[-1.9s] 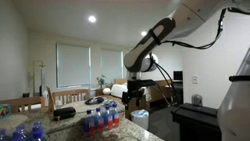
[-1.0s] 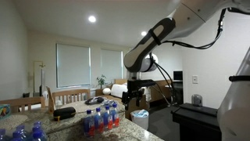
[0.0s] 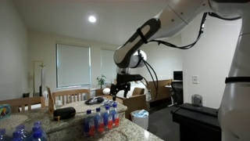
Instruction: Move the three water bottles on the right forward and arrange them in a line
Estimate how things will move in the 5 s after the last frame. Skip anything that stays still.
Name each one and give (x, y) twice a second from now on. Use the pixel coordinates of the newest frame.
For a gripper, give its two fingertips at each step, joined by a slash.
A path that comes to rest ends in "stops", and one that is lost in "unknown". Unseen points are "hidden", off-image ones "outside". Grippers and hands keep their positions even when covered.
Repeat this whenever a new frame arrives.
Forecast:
gripper: (125, 98)/(115, 101) (116, 100)/(106, 103) (113, 100)/(103, 103) (105, 103)/(95, 107) (102, 105)/(93, 109) (101, 106)/(91, 110) (103, 106)/(93, 110) (103, 105)/(94, 109) (105, 106)/(97, 110) (104, 110)/(99, 112) (103, 109)/(96, 112)

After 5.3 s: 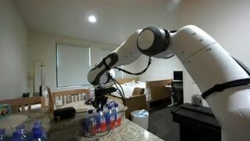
blue-capped Fiji water bottle: (101, 121) (102, 121) (103, 119) (101, 127) (87, 135) (80, 137) (80, 137) (80, 137) (81, 137) stops
gripper: (102, 110)/(98, 112) (102, 110)/(99, 112) (103, 108)/(99, 109) (103, 115)/(98, 117) (89, 133)/(82, 135) (83, 137)/(75, 139) (84, 137)/outside (83, 137)/outside (84, 136)/(77, 139) stops

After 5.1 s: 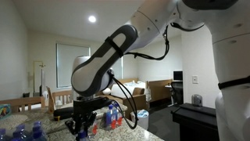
gripper: (85, 136)/(78, 139) (92, 138)/outside (94, 138)/outside (93, 134)/outside (92, 113)/(75, 120) (111, 96)/(99, 100) (123, 90)/(115, 93) (117, 100)/(110, 103) (115, 103)/(109, 105) (114, 106)/(108, 109) (112, 107)/(107, 110)

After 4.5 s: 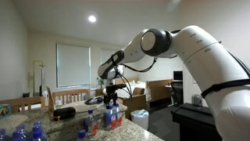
blue-capped Fiji water bottle: (111, 118) (111, 118) (111, 118) (110, 118) (108, 117) (103, 129) (98, 133) (97, 135) (98, 135) (97, 135) (96, 135)
gripper: (115, 106)/(108, 109) (112, 106)/(107, 110) (113, 108)/(110, 109) (113, 108)/(110, 109) (111, 104)/(108, 106) (105, 120)/(100, 122) (101, 126)/(95, 128) (100, 129)/(94, 131) (102, 130)/(96, 132) (102, 129)/(96, 132) (99, 128)/(94, 131)

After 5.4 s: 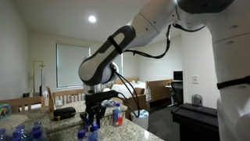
blue-capped Fiji water bottle: (82, 136) (80, 137) (78, 137) (77, 137) (77, 137) (76, 137) (76, 137) (76, 137) (75, 137) (74, 138) (72, 138)
gripper: (98, 128)/(93, 131) (97, 129)/(91, 132) (96, 131)/(91, 134) (97, 131)/(91, 135) (96, 132)/(90, 135) (96, 132)/(90, 136) (97, 133)/(91, 137) (97, 133)/(91, 137) (96, 133)/(90, 137) (95, 133)/(88, 136) (94, 134)/(88, 138)

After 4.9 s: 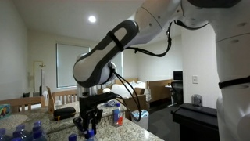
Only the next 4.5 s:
gripper: (94, 134)/(88, 138) (93, 134)/(87, 138) (93, 134)/(87, 137) (92, 133)/(86, 136) (91, 133)/(85, 136) (91, 133)/(85, 136) (91, 133)/(85, 136) (94, 133)/(83, 139) (96, 130)/(79, 139) (98, 102)/(82, 108)

